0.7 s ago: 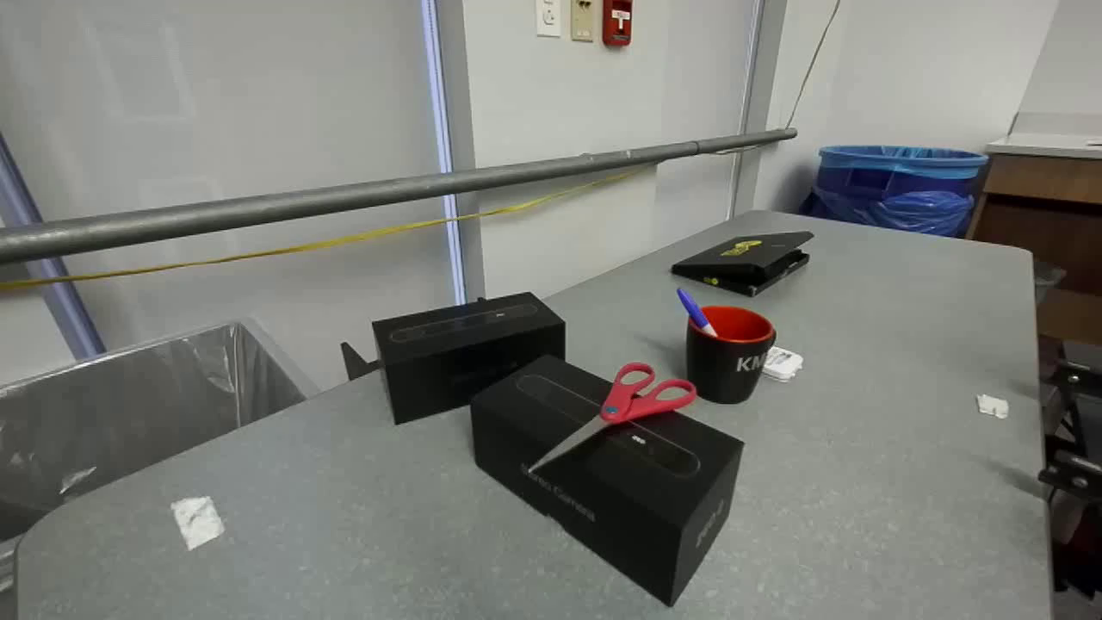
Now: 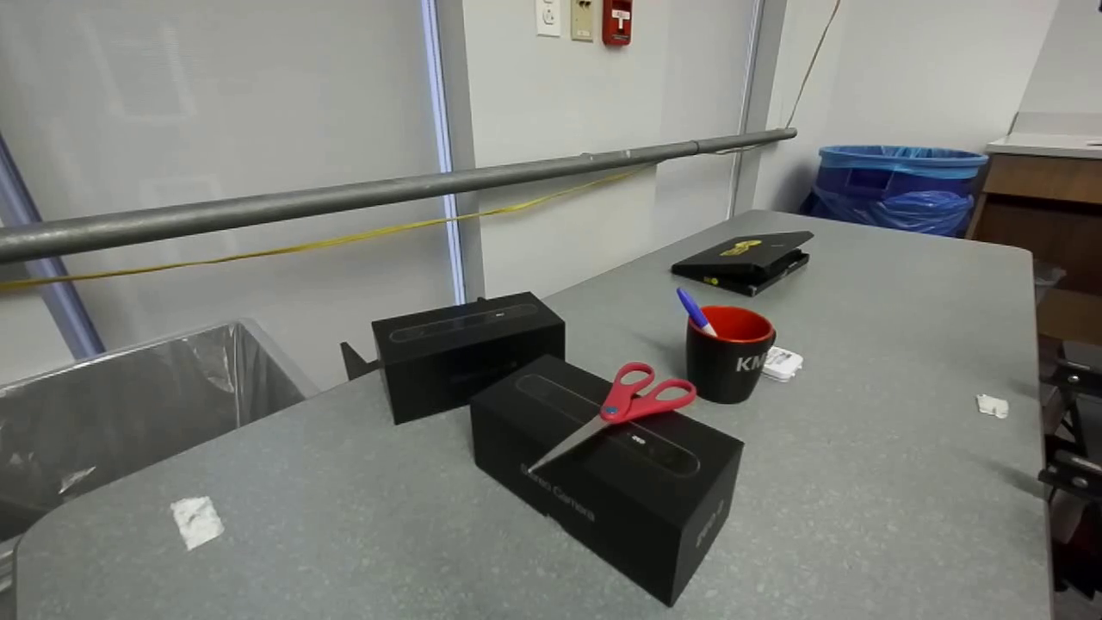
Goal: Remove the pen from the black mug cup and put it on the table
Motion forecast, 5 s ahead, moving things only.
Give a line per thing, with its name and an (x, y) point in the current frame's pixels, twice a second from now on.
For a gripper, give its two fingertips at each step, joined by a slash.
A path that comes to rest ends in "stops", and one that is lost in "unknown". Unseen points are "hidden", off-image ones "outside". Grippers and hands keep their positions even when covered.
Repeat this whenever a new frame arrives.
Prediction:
gripper: outside (940, 59)/(974, 56) (921, 76)/(956, 75) (867, 111)/(893, 119) (740, 205)/(739, 227) (708, 220)/(699, 242) (709, 244)/(702, 268) (709, 266)/(702, 296) (701, 276)/(688, 306) (690, 292)/(678, 314) (681, 302)/(678, 306)

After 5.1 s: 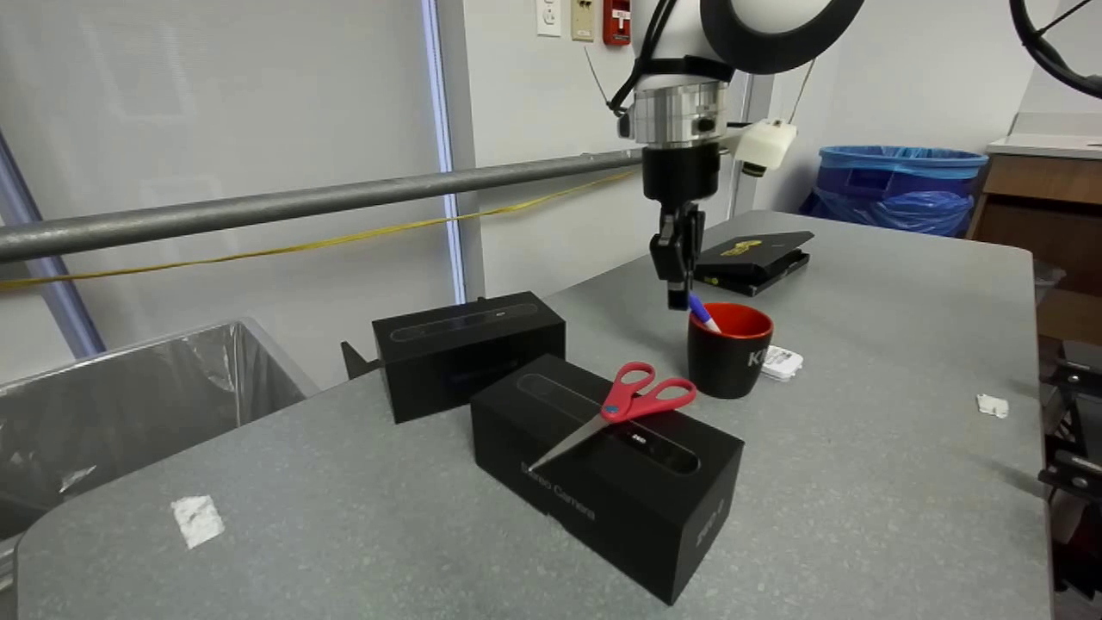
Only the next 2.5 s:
white pen with blue cap: (715, 327) (711, 303) (730, 212) (743, 274) (733, 321) (721, 334)
gripper: (681, 302)/(678, 306) (676, 275)/(673, 279) (701, 176)/(698, 178) (724, 258)/(721, 261) (707, 276)/(698, 283) (704, 256)/(682, 272)

